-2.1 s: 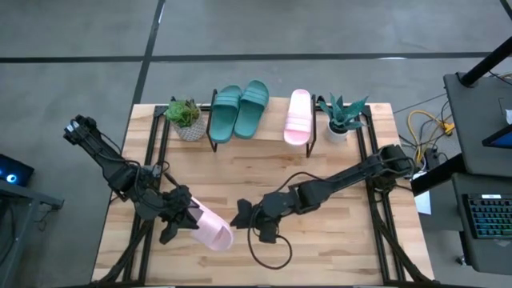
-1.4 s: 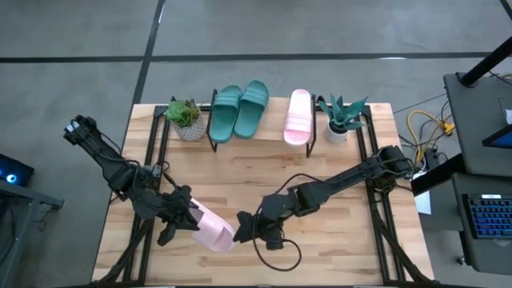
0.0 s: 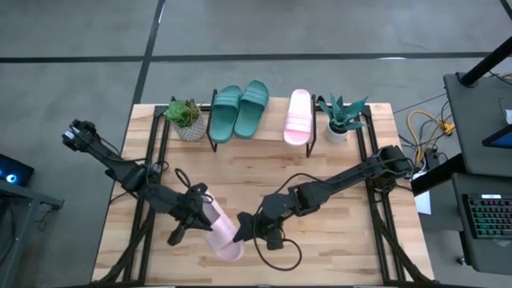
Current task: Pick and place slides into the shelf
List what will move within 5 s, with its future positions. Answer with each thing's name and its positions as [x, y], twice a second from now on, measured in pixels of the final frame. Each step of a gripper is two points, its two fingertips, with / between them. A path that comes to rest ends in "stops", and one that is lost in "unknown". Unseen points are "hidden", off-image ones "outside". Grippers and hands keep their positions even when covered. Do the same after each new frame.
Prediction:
pink slide sandal: [220, 226] [219, 226] [217, 213] [218, 195] [229, 182] [239, 159] [247, 143] [248, 141] [251, 138] [256, 133] [262, 132]
robot's left gripper: [213, 228]/[213, 228] [216, 227]/[216, 227] [219, 214]/[213, 228] [208, 196]/[200, 215] [209, 168]/[208, 189] [226, 172]/[227, 191] [235, 162]/[239, 180] [236, 157]/[239, 169] [245, 157]/[245, 158] [248, 145]/[248, 146] [266, 141]/[266, 142]
robot's right gripper: [237, 241]/[233, 241] [236, 241]/[235, 241] [233, 232]/[232, 232] [231, 218]/[231, 217] [230, 199]/[229, 198] [243, 166]/[243, 165] [248, 164]/[248, 163] [249, 162]/[249, 162] [251, 160]/[251, 159] [273, 151]/[276, 141] [306, 142]/[309, 130]

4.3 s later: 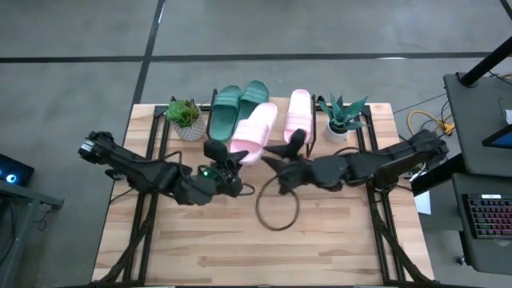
pink slide sandal: [254, 134] [260, 133] [265, 131] [270, 130] [272, 125] [273, 120] stops
robot's left gripper: [247, 152]/[247, 152] [262, 143]/[262, 144] [268, 139]/[268, 140] [269, 146]/[269, 147] [271, 138]/[271, 138] [272, 135]/[272, 137] [271, 140]/[270, 146] [269, 140]/[268, 158] [249, 131]/[251, 152] [220, 126]/[226, 149] [202, 121]/[210, 143]
robot's right gripper: [261, 157]/[262, 150] [300, 142]/[304, 129] [308, 144]/[311, 132] [307, 146]/[310, 134] [306, 146]/[309, 135] [306, 147]/[309, 135] [306, 147]/[309, 135] [306, 147]/[309, 136] [301, 147]/[304, 136] [272, 151]/[274, 142] [266, 144]/[267, 136]

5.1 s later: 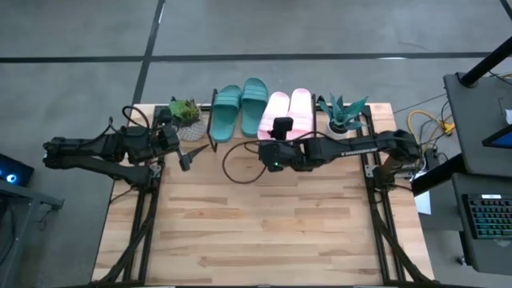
robot's left gripper: [201, 121]/[209, 143] [203, 122]/[211, 144] [205, 123]/[213, 145] [206, 124]/[214, 146] [207, 125]/[215, 147] [208, 125]/[215, 147] [208, 125]/[215, 148] [210, 135]/[213, 154] [203, 153]/[203, 157] [195, 161]/[195, 162] [198, 169]/[198, 169]
robot's right gripper: [266, 141]/[267, 133] [270, 132]/[271, 125] [271, 132]/[271, 126] [276, 129]/[276, 129] [277, 132]/[277, 132] [278, 135]/[278, 126] [274, 136]/[275, 124] [274, 130]/[278, 118] [280, 139]/[284, 127] [286, 141]/[291, 130] [287, 157]/[289, 146]

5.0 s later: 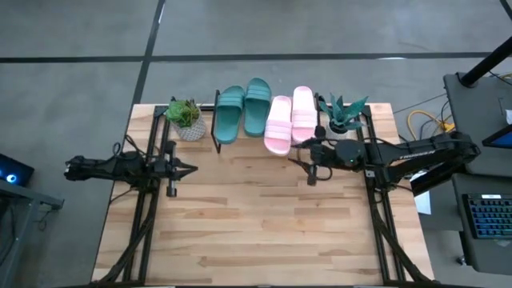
robot's right gripper: [287, 157]/[289, 146] [301, 172]/[302, 162] [307, 175]/[307, 171] [315, 164]/[315, 164] [325, 177]/[325, 177] [322, 175]/[322, 175] stops

